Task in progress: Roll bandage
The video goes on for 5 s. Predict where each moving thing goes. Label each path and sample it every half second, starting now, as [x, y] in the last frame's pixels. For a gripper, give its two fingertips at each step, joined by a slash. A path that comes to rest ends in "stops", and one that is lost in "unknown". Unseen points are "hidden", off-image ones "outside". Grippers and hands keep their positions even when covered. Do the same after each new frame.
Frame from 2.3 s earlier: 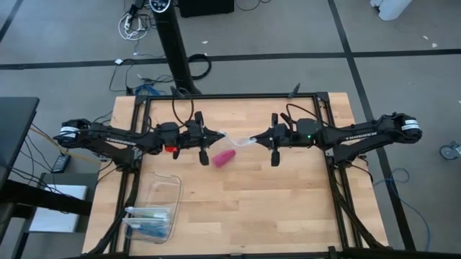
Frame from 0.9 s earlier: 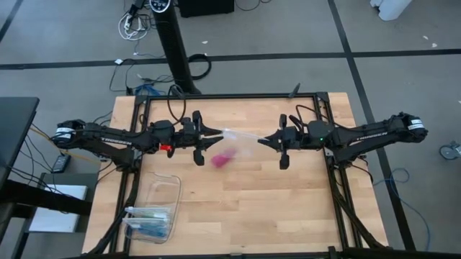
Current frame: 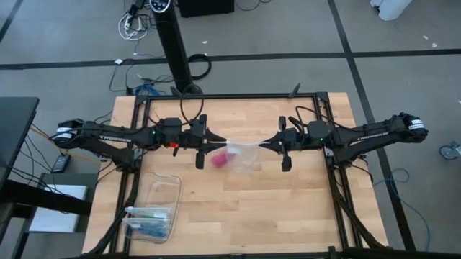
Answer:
clear zip bag: [242, 156] [242, 153] [241, 150] [241, 142] [240, 133] [243, 137] [242, 139] [240, 140] stops
robot's left gripper: [226, 140]/[226, 144] [227, 140]/[226, 147] [227, 137]/[227, 140] [225, 128]/[225, 128] [229, 127]/[229, 127] [230, 129]/[230, 129] [229, 131]/[229, 131] stops
robot's right gripper: [259, 144]/[259, 144] [259, 143]/[259, 143] [259, 139]/[259, 139] [256, 137]/[256, 137] [253, 134]/[253, 134] [257, 139]/[257, 134] [253, 137]/[254, 135] [246, 141]/[246, 140] [243, 137]/[243, 135] [240, 139]/[240, 138] [239, 139]/[240, 132]

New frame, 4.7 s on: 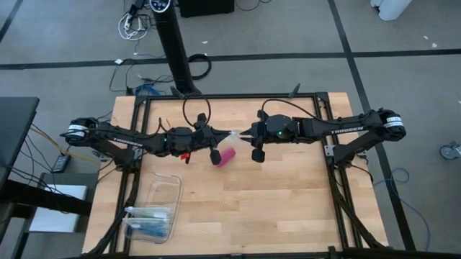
clear zip bag: [237, 140] [237, 140] [237, 139] [237, 138] [237, 137] [236, 138] [234, 139] [232, 141] [229, 143] stops
robot's right gripper: [240, 139]/[240, 135] [239, 139]/[240, 136] [239, 142]/[239, 135] [241, 141]/[240, 139] [241, 139]/[240, 136] [235, 140]/[234, 135] [235, 134]/[235, 130] [234, 140]/[235, 133] [235, 146]/[234, 139] stops

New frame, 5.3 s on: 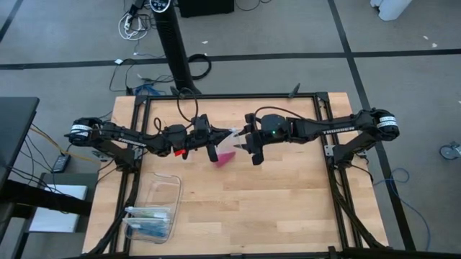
pink bandage roll: [224, 158] [224, 158] [224, 158] [224, 158] [224, 158] [224, 158] [224, 158] [227, 150] [230, 141] [235, 130] [241, 111]
clear zip bag: [228, 141] [228, 141] [230, 142] [231, 143] [233, 138] [233, 130] [228, 119] stops
robot's left gripper: [232, 131]/[232, 131] [232, 132]/[232, 132] [235, 135]/[235, 135] [234, 134]/[234, 134] [230, 131]/[230, 131] [225, 120]/[225, 120] [219, 109]/[219, 109] stops
robot's right gripper: [234, 146]/[232, 137] [235, 144]/[235, 134] [236, 144]/[236, 134] [239, 145]/[240, 133] [243, 141]/[243, 128] [244, 152]/[243, 138] [234, 165]/[230, 153] [231, 161]/[227, 149] [227, 157]/[226, 154] [246, 125]/[246, 122] [253, 107]/[253, 105]

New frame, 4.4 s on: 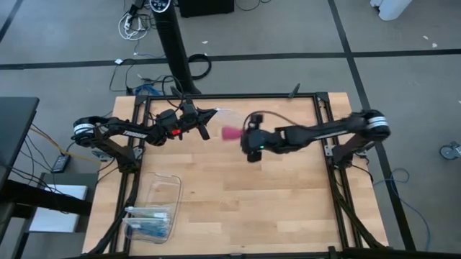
pink bandage roll: [233, 134] [240, 114] [242, 105] [239, 111] [238, 114] [243, 107] [243, 107] [249, 158] [252, 170] [253, 164] hidden
robot's left gripper: [217, 110]/[217, 110] [217, 109]/[217, 109] [216, 108]/[216, 108] [216, 106]/[216, 106] [223, 108]/[223, 108] [225, 115]/[225, 115] stops
robot's right gripper: [240, 137]/[240, 135] [252, 108]/[253, 106] [250, 107]/[250, 105] [250, 108]/[250, 106] [246, 115]/[245, 112] [251, 108]/[251, 106] [251, 110]/[251, 108] [256, 157]/[256, 155] [259, 172]/[259, 170] [257, 160]/[259, 153] [254, 167]/[252, 156]

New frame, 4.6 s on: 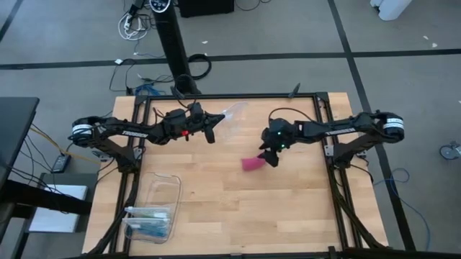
pink bandage roll: [254, 163] hidden hidden hidden hidden hidden [251, 131] [251, 131] [250, 133] [247, 137] [254, 148]
clear zip bag: [233, 119] [233, 119] [233, 120] [233, 120] [236, 131] [232, 143] stops
robot's left gripper: [225, 116]/[225, 116] [224, 116]/[224, 116] [225, 117]/[225, 117] [225, 117]/[225, 117] [227, 126]/[227, 126] [229, 136]/[229, 136] stops
robot's right gripper: [258, 157]/[259, 150] [255, 171]/[254, 160] [253, 174]/[252, 164] [252, 172]/[250, 163] [252, 153]/[251, 149] [251, 135]/[251, 131] [252, 132]/[253, 128] [252, 134]/[252, 130] [251, 134]/[251, 130] [249, 141]/[248, 137] [250, 146]/[249, 142]

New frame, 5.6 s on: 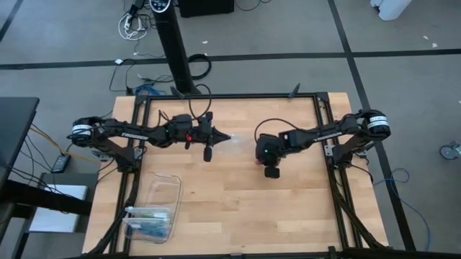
clear zip bag: [235, 145] [238, 141] [240, 142] [242, 142] [243, 139] [239, 137] [230, 138] [229, 139] [236, 138] [240, 139] [241, 139]
robot's left gripper: [231, 138]/[231, 138] [230, 133]/[230, 133] [230, 135]/[230, 135] [230, 135]/[230, 135] [230, 134]/[230, 134] [230, 132]/[230, 132] [231, 132]/[231, 132] [232, 132]/[232, 132] [231, 129]/[231, 129] stops
robot's right gripper: [262, 163]/[262, 160] [259, 165]/[259, 158] [257, 155]/[258, 145] [261, 144]/[263, 134] [262, 136]/[262, 135] [252, 136]/[252, 135] [233, 135]/[233, 135] [228, 134]/[228, 134] [244, 141]/[244, 141] [257, 149]/[258, 142] [266, 166]/[267, 153]

